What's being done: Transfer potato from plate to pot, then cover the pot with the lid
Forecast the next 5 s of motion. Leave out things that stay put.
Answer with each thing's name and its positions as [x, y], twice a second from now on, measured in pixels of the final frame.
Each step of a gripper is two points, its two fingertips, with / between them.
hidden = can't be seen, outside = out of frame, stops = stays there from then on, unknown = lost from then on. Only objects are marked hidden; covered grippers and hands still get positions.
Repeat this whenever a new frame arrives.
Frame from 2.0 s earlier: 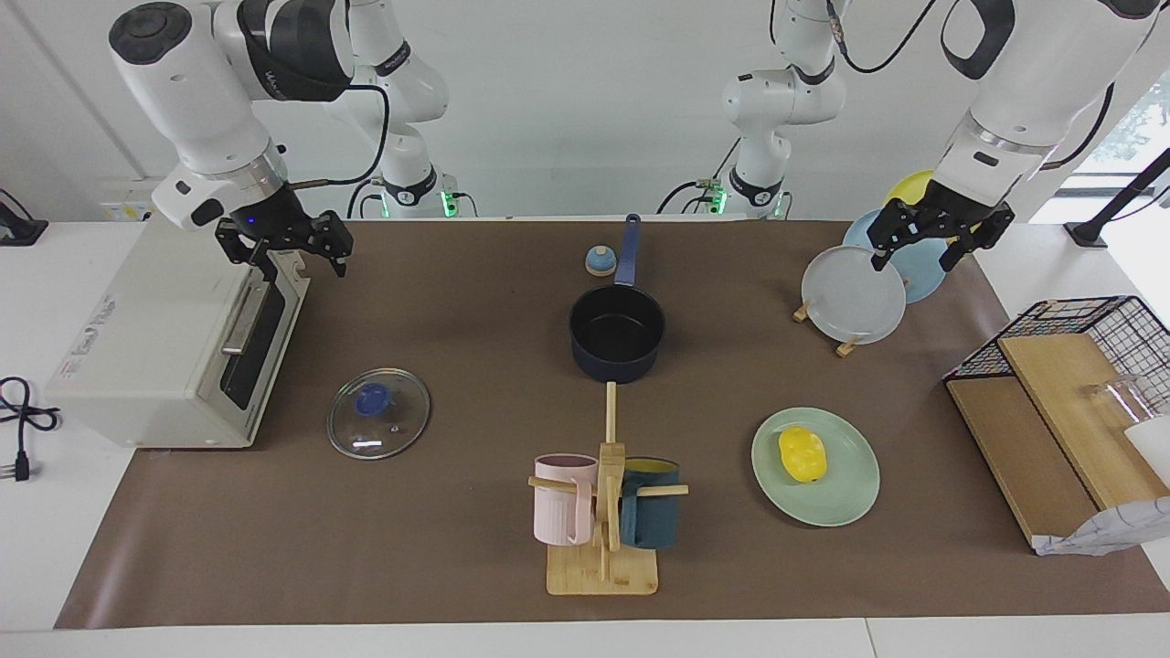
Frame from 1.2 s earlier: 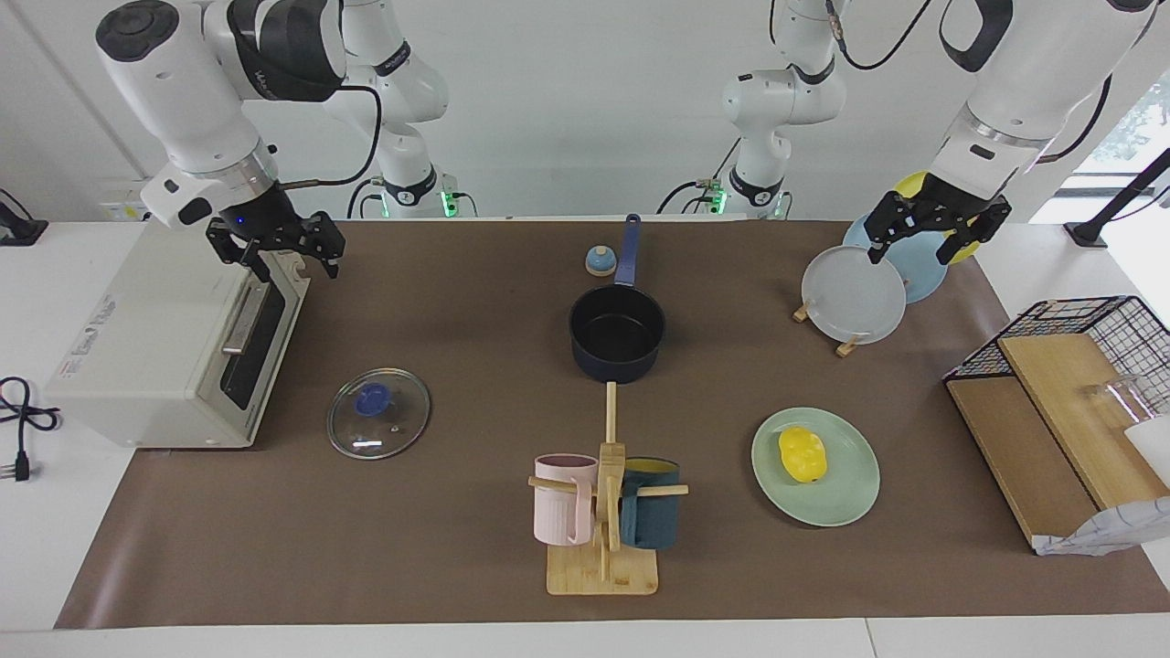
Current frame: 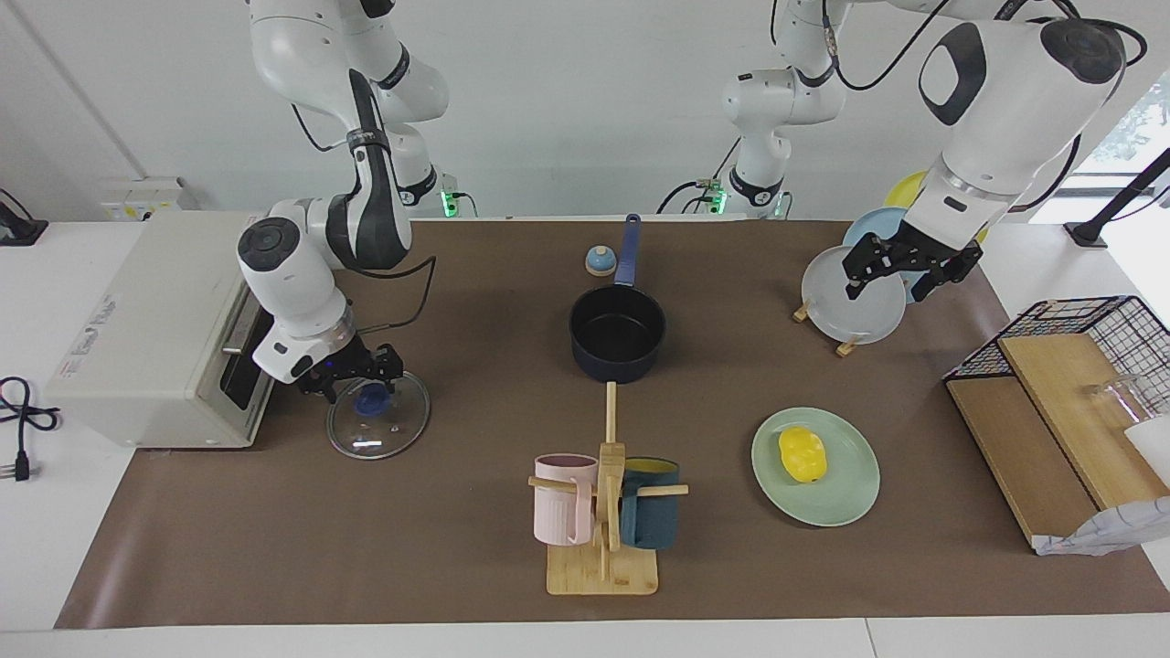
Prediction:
yellow potato: [803, 453] [803, 453] [803, 453] [803, 453] [803, 453] [803, 453] [804, 455] [805, 459] [807, 461] [816, 431] [778, 353]
glass lid with blue knob: [378, 413] [378, 413] [378, 413] [375, 411] [372, 397] [382, 359] [440, 331] [473, 326] [472, 329] [467, 333] [463, 334]
robot's left gripper: [856, 294]/[916, 295] [813, 357]/[869, 356] [810, 393]/[865, 391] [806, 410]/[860, 408] [792, 427]/[846, 426] [796, 439]/[851, 438] [792, 452]/[846, 451] [789, 458]/[842, 457] [782, 459]/[834, 459] [791, 451]/[828, 451] [765, 340]/[804, 338]
robot's right gripper: [335, 399]/[390, 390] [345, 412]/[397, 402] [350, 412]/[400, 400] [358, 413]/[394, 403] [366, 406]/[390, 398] [351, 345]/[379, 337] [454, 327]/[481, 321] [459, 325]/[486, 320] [459, 326]/[486, 321] [455, 330]/[481, 325] [450, 331]/[477, 327]

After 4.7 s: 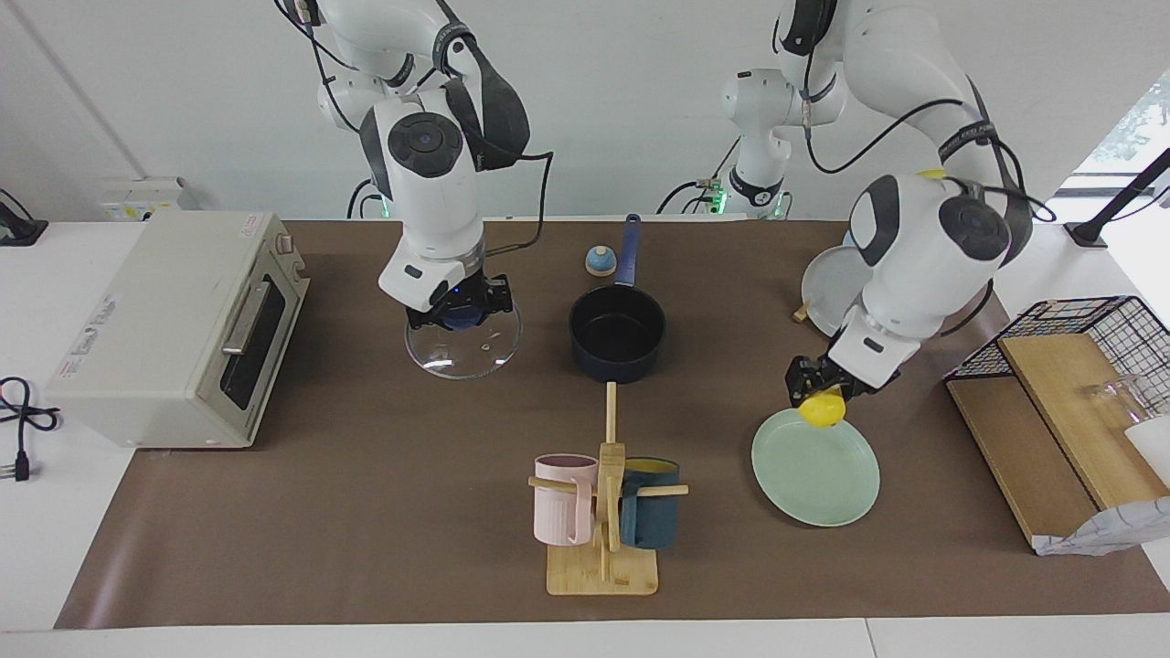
yellow potato: [823, 404] [735, 304] [635, 291] [617, 306] [615, 318] stops
glass lid with blue knob: [463, 334] [463, 334] [463, 334] [463, 334] [463, 334] [463, 334] [463, 334] [474, 333] [500, 329] [555, 311] [609, 316]
robot's left gripper: [797, 403]/[835, 402] [708, 303]/[747, 301] [612, 294]/[646, 293] [596, 310]/[628, 310] [594, 329]/[626, 329] [594, 331]/[625, 331] [593, 330]/[625, 331] [589, 329]/[635, 330] [627, 312]/[679, 311] [767, 288]/[825, 289] [837, 285]/[896, 287]
robot's right gripper: [450, 331]/[477, 327] [450, 331]/[477, 327] [450, 331]/[477, 327] [450, 331]/[477, 327] [450, 331]/[477, 327] [450, 331]/[477, 327] [450, 331]/[477, 327] [450, 331]/[477, 327] [452, 332]/[479, 327] [543, 309]/[569, 305] [607, 314]/[631, 312]

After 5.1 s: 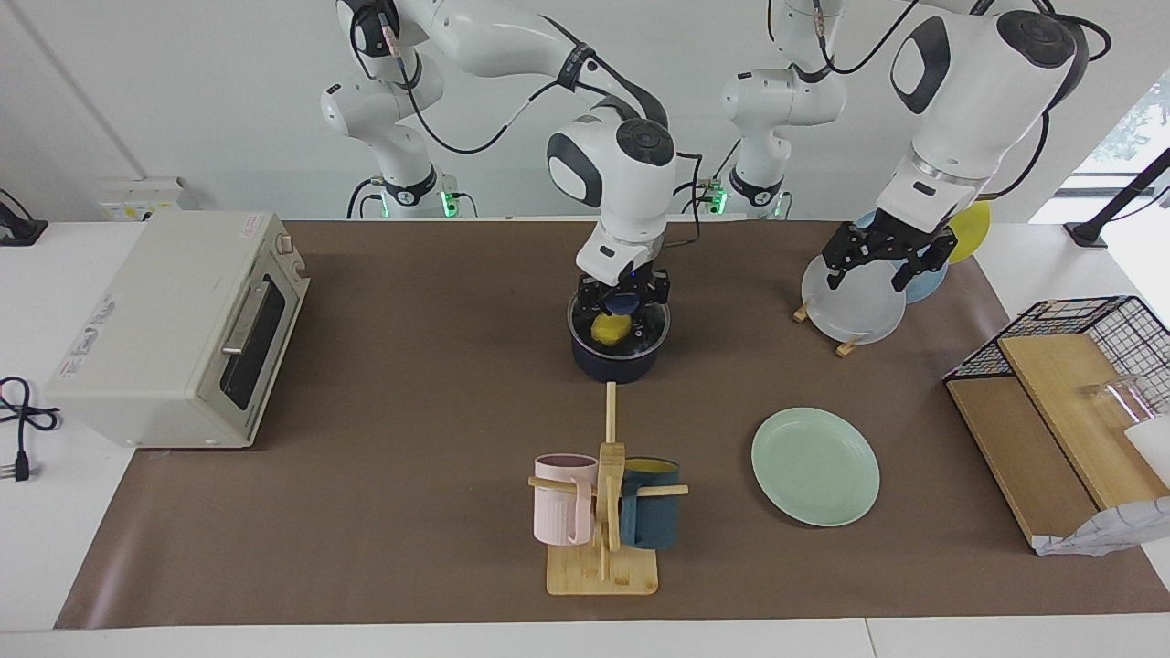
robot's left gripper: [836, 285]/[895, 287] [850, 281]/[909, 282] [867, 250]/[928, 248] stops
robot's right gripper: [607, 319]/[631, 318] [607, 325]/[630, 324] [607, 328]/[630, 326] [607, 326]/[630, 324] [607, 323]/[629, 322] [605, 323]/[627, 322] [594, 317]/[644, 314] [547, 303]/[605, 302] [343, 294]/[409, 285] [328, 276]/[394, 268] [326, 276]/[392, 268]

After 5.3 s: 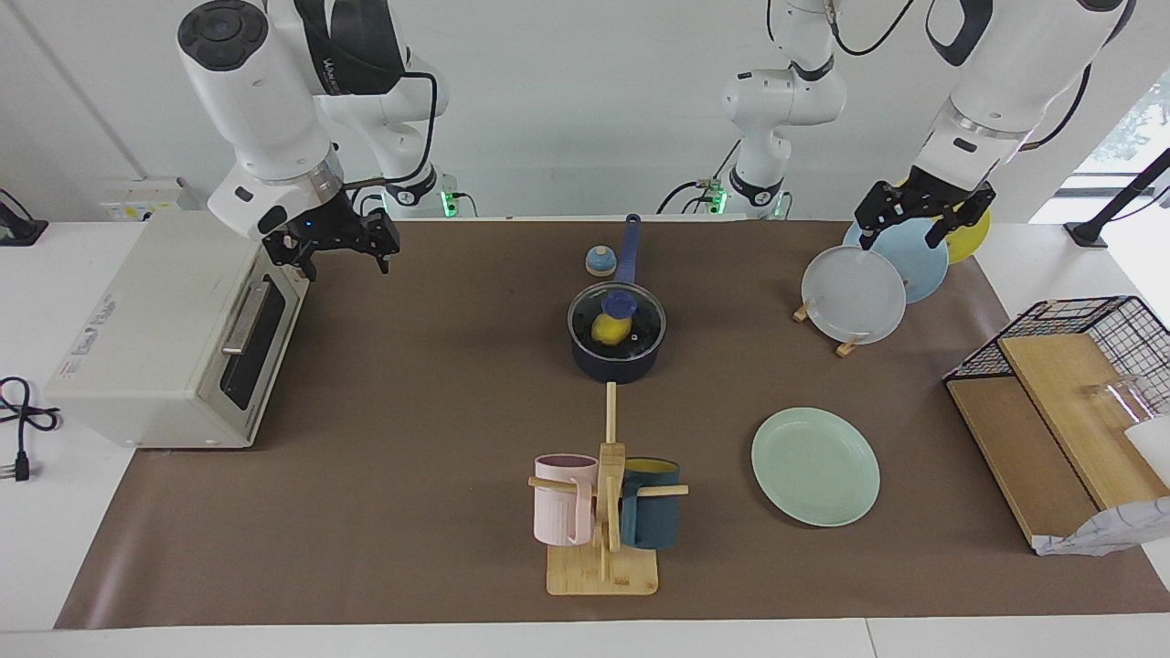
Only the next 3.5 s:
robot's right gripper: [316, 276]/[382, 269] [314, 273]/[380, 266] [314, 260]/[381, 253] [301, 255]/[368, 250] [304, 254]/[371, 248] [292, 245]/[359, 241] stops

